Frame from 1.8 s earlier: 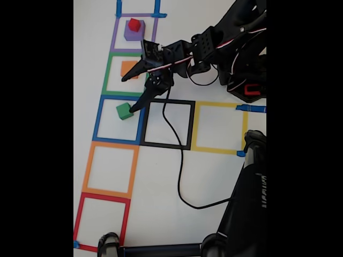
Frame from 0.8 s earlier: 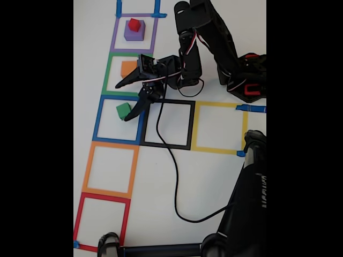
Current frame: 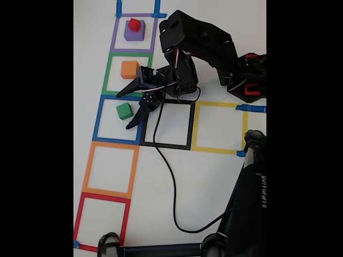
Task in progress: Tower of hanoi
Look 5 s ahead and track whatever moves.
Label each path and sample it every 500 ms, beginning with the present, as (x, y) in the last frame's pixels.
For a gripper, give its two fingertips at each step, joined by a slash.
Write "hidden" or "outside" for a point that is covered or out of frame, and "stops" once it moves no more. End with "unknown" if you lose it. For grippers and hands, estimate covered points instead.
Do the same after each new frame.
green cube: (125, 111) (125, 111) (125, 111) (124, 110) (124, 109) (116, 103) (113, 73) (120, 23) (129, 33) (126, 47) (124, 52)
black robot gripper: (116, 96)/(126, 128) (118, 100)/(128, 131) (118, 102)/(128, 130) (119, 103)/(123, 122) (119, 102)/(122, 119) (112, 96)/(114, 114) (110, 65)/(111, 84) (119, 15)/(118, 36) (129, 24)/(126, 43) (126, 39)/(122, 57) (123, 45)/(119, 61)

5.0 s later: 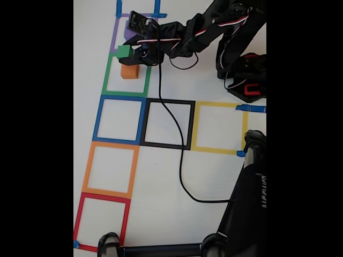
green cube: (124, 52) (128, 57) (128, 60) (128, 63) stops
black robot gripper: (123, 45)/(119, 61) (127, 49)/(123, 65) (126, 53)/(123, 69) (126, 55)/(123, 71) (124, 54)/(121, 72) (121, 44)/(117, 62) (131, 17)/(127, 33) outside outside (147, 5)/(136, 26) (141, 7)/(128, 28)

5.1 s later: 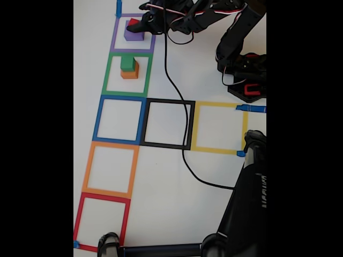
small red cube: (135, 25) (135, 25) (135, 25) (135, 24) (135, 23) (132, 17) (130, 11) (133, 11) (135, 18) (127, 39) (120, 54)
black robot gripper: (139, 8)/(126, 29) (141, 12)/(129, 32) (140, 14)/(128, 34) (138, 16)/(129, 32) (137, 18)/(129, 30) (135, 12)/(128, 24) (133, 6)/(127, 18) (135, 5)/(130, 19) (136, 11)/(133, 26) (129, 32)/(125, 47) (121, 47)/(117, 61)

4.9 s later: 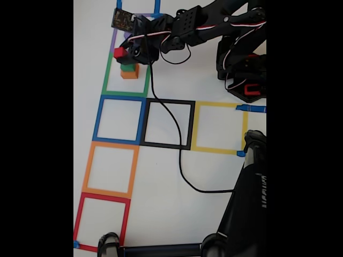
small red cube: (120, 53) (124, 56) (125, 57) (126, 59) stops
black robot gripper: (120, 47)/(117, 60) (123, 49)/(120, 63) (124, 51)/(121, 64) (122, 51)/(119, 67) (114, 34)/(112, 46) outside outside (158, 0)/(144, 2) (146, 0)/(130, 16) (135, 1)/(120, 24) (137, 5)/(122, 32)

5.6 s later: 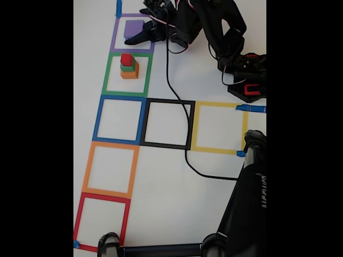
large purple cube: (135, 31) (135, 31) (135, 31) (135, 31) (135, 30) (135, 30) (135, 28) (133, 22) (129, 12) (130, 10) (133, 14)
black robot gripper: (140, 11)/(125, 43) (138, 10)/(123, 42) (138, 13)/(123, 45) (140, 15)/(125, 44) (139, 17)/(125, 41) (139, 17)/(126, 38) (139, 16)/(127, 36) (138, 12)/(126, 31) (134, 4)/(122, 23) (134, 1)/(124, 23) (137, 3)/(130, 28)

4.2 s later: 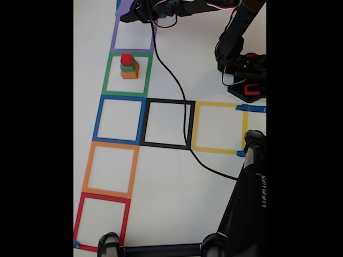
large purple cube: (128, 8) (131, 12) (135, 16) (132, 38) (119, 83) (114, 111) (122, 114) (124, 115) stops
black robot gripper: (133, 0)/(120, 19) (135, 2)/(126, 25) (138, 3)/(132, 30) (132, 24)/(131, 53) (116, 70)/(120, 97) (111, 98)/(116, 122) (118, 102)/(124, 126) (119, 104)/(125, 126) (119, 104)/(128, 131) (105, 92)/(111, 118) (117, 89)/(120, 100)

